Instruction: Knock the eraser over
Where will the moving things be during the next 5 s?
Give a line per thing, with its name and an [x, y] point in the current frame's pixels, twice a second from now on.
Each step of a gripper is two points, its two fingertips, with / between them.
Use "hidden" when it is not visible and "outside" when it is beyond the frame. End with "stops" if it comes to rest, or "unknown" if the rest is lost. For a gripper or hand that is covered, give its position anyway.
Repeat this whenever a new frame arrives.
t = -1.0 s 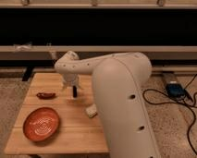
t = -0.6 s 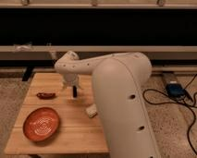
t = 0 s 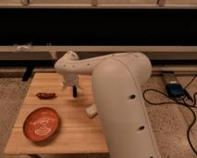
black eraser: [74, 89] [74, 89] [74, 89] [74, 89] [74, 89] [74, 89] [74, 89] [73, 89] [68, 91] [63, 97] [63, 97]
dark red chili pepper: [46, 96] [46, 96] [46, 96] [46, 96] [46, 96] [46, 96] [46, 96] [46, 96] [44, 95] [36, 94] [35, 95]
robot's right gripper: [81, 90]/[62, 92] [81, 90]/[62, 92] [81, 90]/[62, 92] [81, 90]/[62, 92] [81, 89]/[62, 91] [83, 85]/[64, 87] [82, 87]/[63, 90] [77, 87]/[58, 90] [69, 88]/[49, 92] [65, 88]/[44, 93] [66, 87]/[46, 92]

